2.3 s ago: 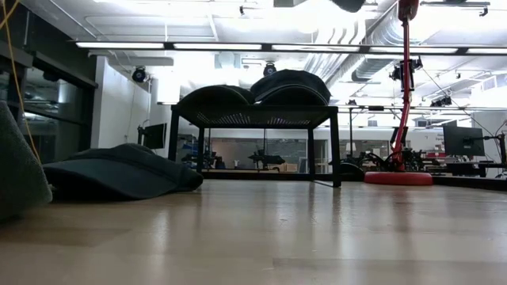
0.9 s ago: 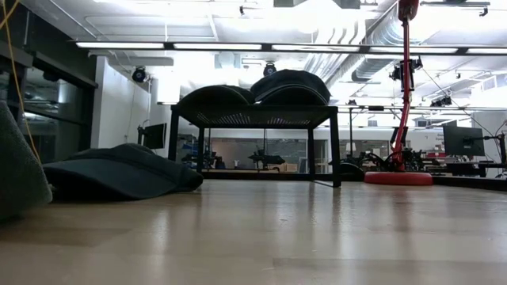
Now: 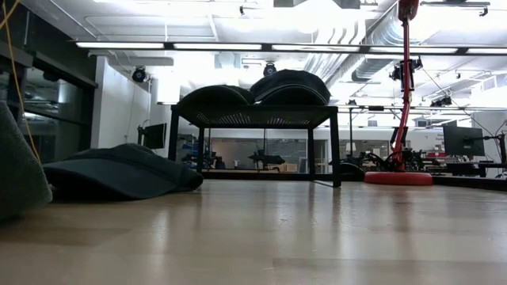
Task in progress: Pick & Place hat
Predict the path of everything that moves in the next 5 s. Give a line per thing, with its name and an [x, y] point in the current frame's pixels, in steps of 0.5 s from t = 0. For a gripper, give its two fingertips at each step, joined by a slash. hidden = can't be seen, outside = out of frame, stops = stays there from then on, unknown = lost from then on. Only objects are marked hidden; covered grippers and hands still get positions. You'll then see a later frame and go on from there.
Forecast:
olive green cap: hidden hidden hidden hidden hidden [232, 2] [222, 6] hidden hidden hidden [231, 7]

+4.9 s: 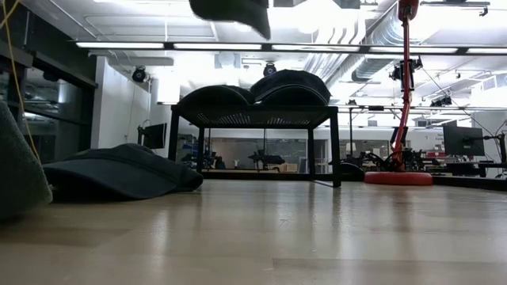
olive green cap: [231, 6] [222, 14] [216, 25] [212, 36] [211, 44] [214, 51] [212, 57] [214, 65] [214, 71] [213, 75] [211, 79]
left gripper: outside outside outside [220, 1]/[219, 5] [221, 6]/[219, 10] [223, 13]/[222, 17] [221, 21]/[219, 25] [222, 33]/[220, 37] [223, 43]/[220, 47] [220, 49]/[217, 54] [218, 56]/[214, 61]

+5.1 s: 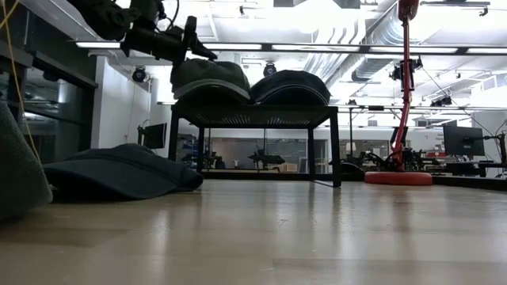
dark blue-grey cap: [120, 172] [120, 172] [120, 172] [120, 172] [120, 172] [120, 172] [120, 172] [120, 172] [116, 172] [146, 156] [177, 52]
left gripper: [218, 57]/[214, 63] [219, 32]/[217, 44] [209, 8]/[208, 23] [191, 17]/[186, 33] [150, 62]/[139, 73] [121, 100]/[108, 108] [93, 138]/[77, 143] [69, 168]/[53, 171] [63, 169]/[57, 170] [89, 129]/[82, 131] [136, 4]/[128, 6]

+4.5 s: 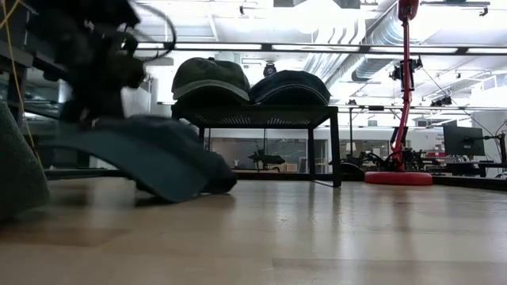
dark blue-grey cap: [146, 156] [177, 52] [277, 2] hidden hidden hidden [238, 9] [286, 6] [298, 9] [296, 20] [295, 35]
left gripper: [89, 129]/[82, 131] [136, 4]/[128, 6] outside outside outside outside outside outside outside outside outside

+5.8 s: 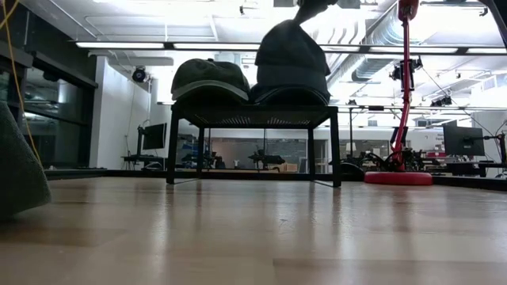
dark blue-grey cap: [292, 58] [292, 65] [291, 73] stops
right gripper: [291, 24]/[295, 26] [285, 38]/[289, 41] [279, 53]/[284, 55] outside outside outside outside outside outside outside outside

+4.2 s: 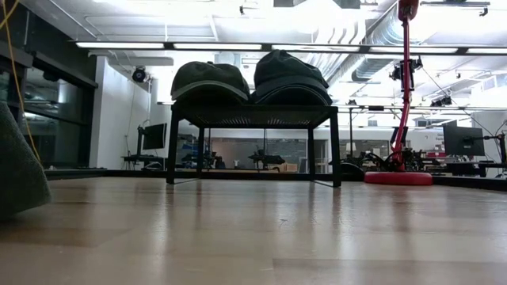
grey-green cap: [16, 168] [16, 159] [13, 184] hidden hidden hidden hidden hidden hidden hidden hidden

